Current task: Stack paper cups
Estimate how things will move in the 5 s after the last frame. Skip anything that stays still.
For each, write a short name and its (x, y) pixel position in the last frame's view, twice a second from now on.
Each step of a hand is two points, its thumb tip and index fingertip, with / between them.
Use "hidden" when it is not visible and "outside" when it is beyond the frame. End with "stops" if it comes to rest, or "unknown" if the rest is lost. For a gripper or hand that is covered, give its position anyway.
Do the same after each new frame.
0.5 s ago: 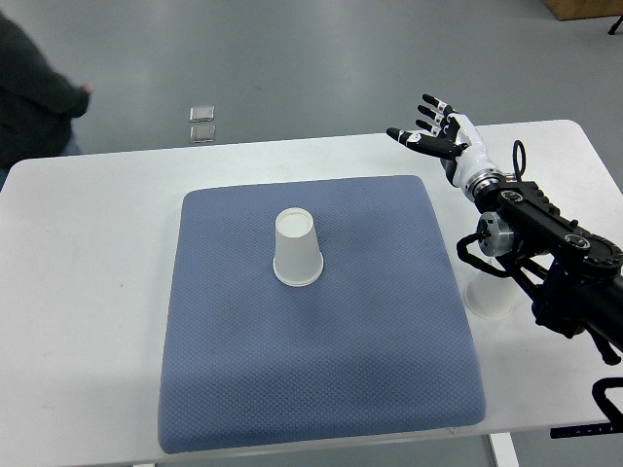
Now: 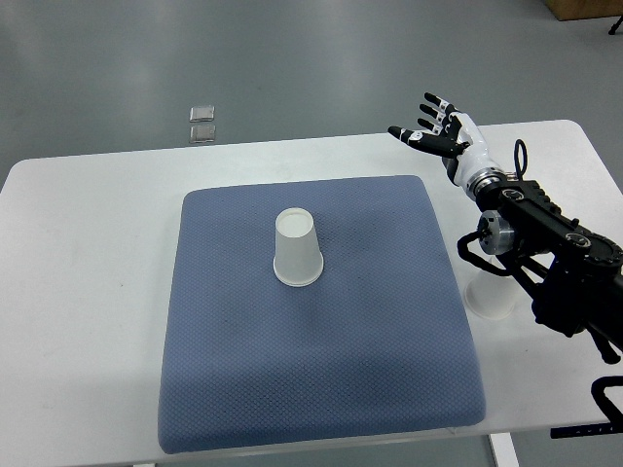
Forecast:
white paper cup: (496, 284) (496, 284) (496, 284) (496, 284) (496, 284) (496, 284) (496, 284) (496, 284) (496, 284) (497, 282) (492, 263)
white and black robot hand: (389, 129)/(425, 95) (393, 119)/(429, 83) (396, 109)/(432, 71) (399, 98)/(435, 59) (437, 128)/(446, 64) (473, 206)/(439, 138) (496, 269)/(440, 212) (509, 284)/(451, 230) (519, 296)/(463, 249) (515, 290)/(474, 261) (505, 265)/(474, 243)

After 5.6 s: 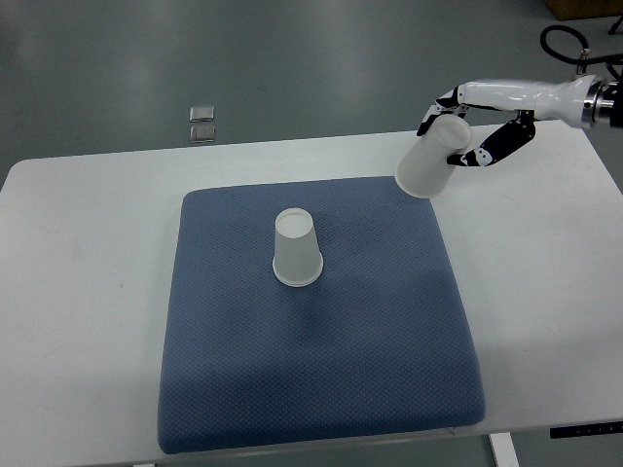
white paper cup: (431, 158) (353, 156) (309, 170) (301, 196) (295, 203) (296, 223) (297, 236) (297, 240) stops
white and black robot hand: (448, 161)/(419, 133) (371, 157)/(336, 132) (325, 171)/(289, 148) (315, 197)/(279, 177) (309, 204)/(273, 185) (315, 213)/(257, 174) (329, 202)/(276, 151) (353, 162)/(345, 111) (378, 130)/(407, 82) (405, 133)/(435, 98) (420, 135)/(450, 106)

